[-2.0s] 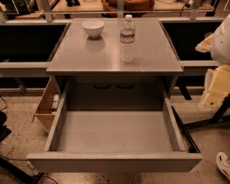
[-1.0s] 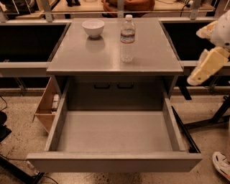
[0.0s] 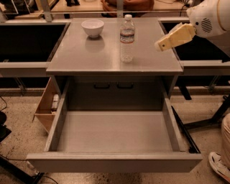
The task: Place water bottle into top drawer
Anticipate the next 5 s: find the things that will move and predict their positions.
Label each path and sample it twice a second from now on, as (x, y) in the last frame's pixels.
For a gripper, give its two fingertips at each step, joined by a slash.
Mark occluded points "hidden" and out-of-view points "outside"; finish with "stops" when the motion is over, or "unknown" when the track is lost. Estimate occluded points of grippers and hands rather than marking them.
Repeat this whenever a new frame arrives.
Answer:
clear plastic water bottle: (128, 40) (128, 40) (128, 40) (128, 40) (128, 40) (128, 40) (128, 40) (123, 39) stops
robot gripper: (157, 47)/(188, 11) (145, 42)/(182, 10) (141, 42)/(179, 12) (133, 48)/(170, 21) (119, 56)/(154, 35) (116, 55)/(149, 37) (112, 51)/(139, 37) (113, 44)/(131, 35) (114, 41)/(128, 34) (114, 41)/(128, 34) (113, 42)/(128, 35)

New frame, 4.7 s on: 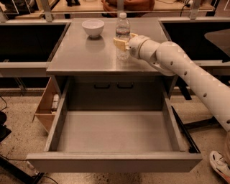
clear plastic water bottle: (123, 38) (121, 39) (117, 47) (117, 77) (112, 88) (106, 90) (98, 94) (93, 97) (96, 101) (94, 105) (94, 107)
robot gripper: (114, 41)/(128, 34) (112, 43)/(127, 36) (107, 52)/(125, 42) (106, 81)/(125, 72) (102, 92)/(120, 82) (97, 94)/(113, 84) (90, 98)/(104, 88) (86, 102)/(98, 91) (88, 105)/(100, 95) (87, 109)/(99, 100) (86, 111)/(98, 101)

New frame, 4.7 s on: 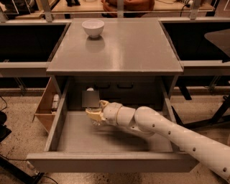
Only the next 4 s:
clear plastic water bottle: (94, 107) (94, 107) (94, 107) (93, 107) (81, 111) (80, 113) (78, 114) stops
robot gripper: (87, 111)/(98, 101) (86, 111)/(98, 101) (86, 111)/(98, 101) (85, 112)/(99, 101) (82, 124)/(105, 95) (80, 124)/(103, 94) (77, 123)/(97, 93) (73, 119)/(93, 85) (69, 111)/(90, 69)

